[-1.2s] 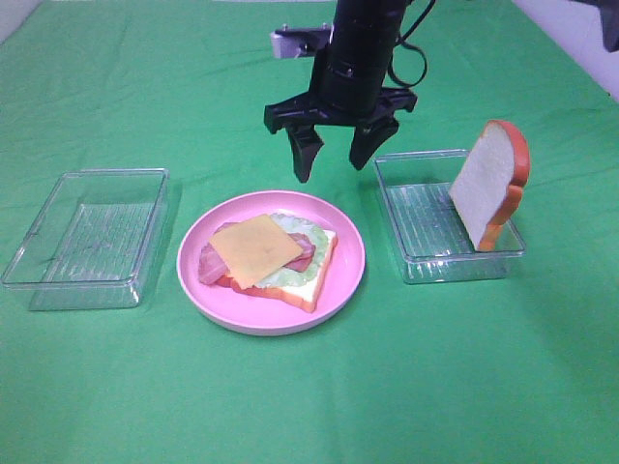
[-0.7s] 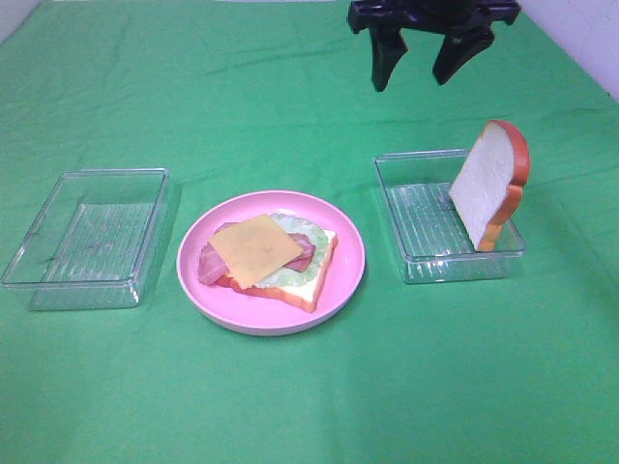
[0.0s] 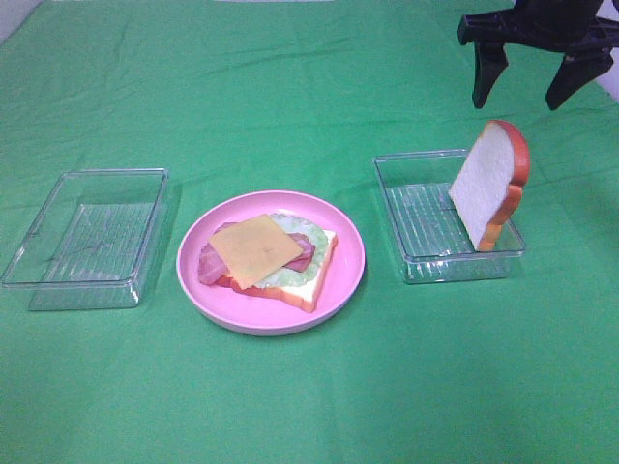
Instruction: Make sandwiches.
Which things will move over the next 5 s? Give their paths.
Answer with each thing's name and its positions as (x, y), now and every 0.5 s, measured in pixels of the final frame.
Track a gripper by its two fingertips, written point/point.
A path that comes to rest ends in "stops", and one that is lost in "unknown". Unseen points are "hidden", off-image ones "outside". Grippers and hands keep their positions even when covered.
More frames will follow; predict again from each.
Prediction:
white bread slice: (489, 185) (489, 185) (489, 185) (450, 144) (410, 103) (269, 188) (248, 229) (250, 240) (253, 241) stops
black robot gripper: (479, 107)/(552, 108) (473, 153)/(542, 153) (500, 169)/(528, 160) (467, 127)/(497, 122) (434, 84)/(466, 83) (289, 177)/(316, 182) (268, 216)/(297, 225) (297, 227)/(330, 242) (379, 231)/(404, 249) (461, 234)/(478, 255) (510, 237)/(522, 259)

